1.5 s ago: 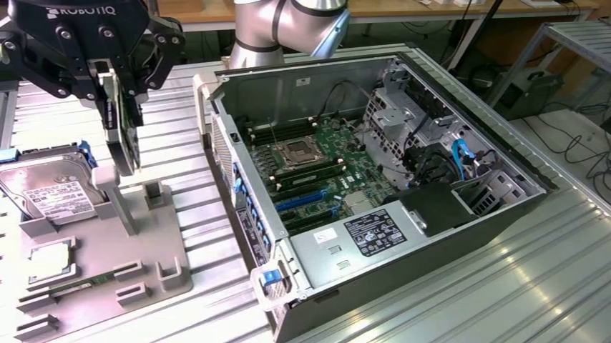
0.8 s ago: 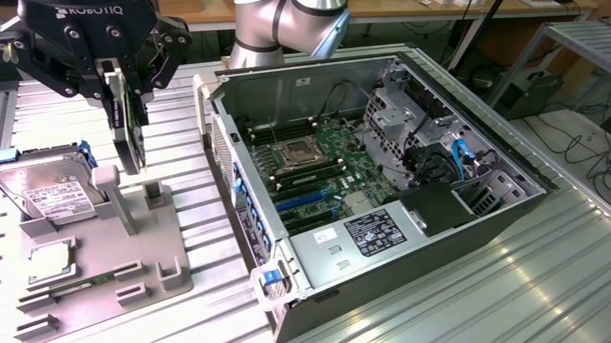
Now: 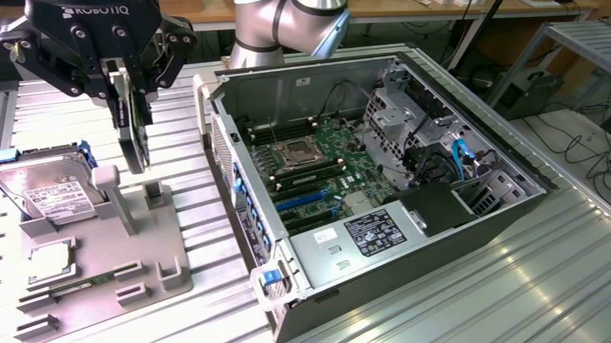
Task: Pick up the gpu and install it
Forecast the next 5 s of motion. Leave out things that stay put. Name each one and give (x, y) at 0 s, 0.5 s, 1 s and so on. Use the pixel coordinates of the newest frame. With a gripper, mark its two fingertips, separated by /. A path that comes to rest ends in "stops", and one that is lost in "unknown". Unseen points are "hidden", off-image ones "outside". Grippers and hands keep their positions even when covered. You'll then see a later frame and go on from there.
graphics card: (132, 122) (135, 121) (137, 121) (140, 120) (143, 120) (147, 119) (150, 119) (154, 118) (157, 118) (161, 117) (165, 116)
gripper: (145, 120)/(125, 123) (147, 120)/(127, 122) (150, 119)/(130, 122) (154, 119)/(134, 121) (156, 118)/(137, 121) (159, 118)/(139, 120) (162, 117)/(142, 120) (166, 117)/(146, 119) (169, 116)/(149, 119) (172, 116)/(152, 118) (176, 115)/(157, 118)

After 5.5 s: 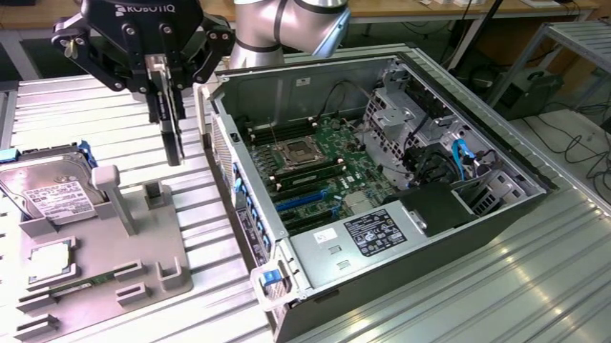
graphics card: (169, 115) (173, 115) (177, 114) (181, 114) (185, 113) (190, 113) (194, 112) (199, 111) (202, 111) (206, 110) (211, 109)
gripper: (179, 115)/(160, 117) (182, 114)/(163, 116) (185, 114)/(166, 116) (188, 113)/(170, 115) (192, 112)/(174, 115) (195, 112)/(177, 114) (200, 111)/(182, 113) (204, 110)/(186, 113) (208, 110)/(191, 112) (212, 109)/(194, 111) (215, 109)/(198, 111)

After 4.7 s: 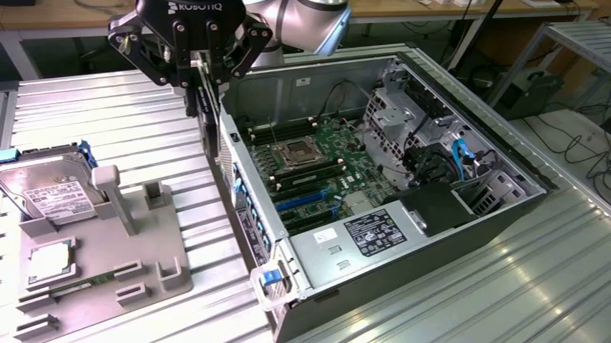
graphics card: (208, 110) (213, 109) (217, 108) (221, 108) (224, 108) (228, 107) (232, 106) (237, 106) (240, 105) (244, 105) (248, 104)
gripper: (213, 109)/(196, 111) (217, 108)/(200, 110) (222, 108)/(204, 110) (225, 107)/(208, 109) (228, 106)/(212, 109) (231, 106)/(215, 108) (235, 105)/(218, 107) (239, 105)/(222, 107) (242, 104)/(226, 106) (245, 104)/(229, 106) (250, 103)/(234, 105)

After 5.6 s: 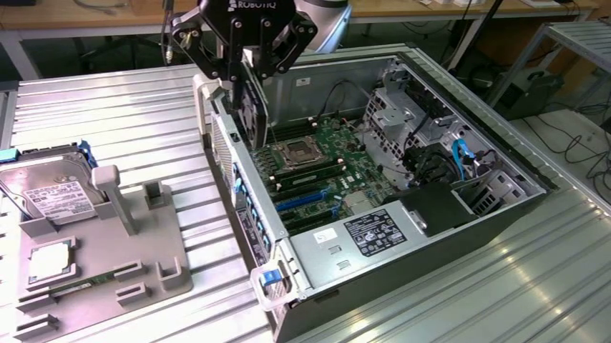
graphics card: (253, 104) (257, 103) (262, 103) (266, 102) (272, 101) (277, 100) (284, 100) (292, 99) (302, 98) (312, 96) (323, 95)
gripper: (254, 102)/(238, 104) (257, 102)/(241, 104) (261, 101)/(245, 103) (265, 101)/(249, 102) (270, 100)/(254, 102) (276, 99)/(261, 101) (281, 98)/(266, 100) (287, 97)/(272, 99) (297, 95)/(282, 97) (309, 94)/(295, 95) (315, 93)/(301, 95)

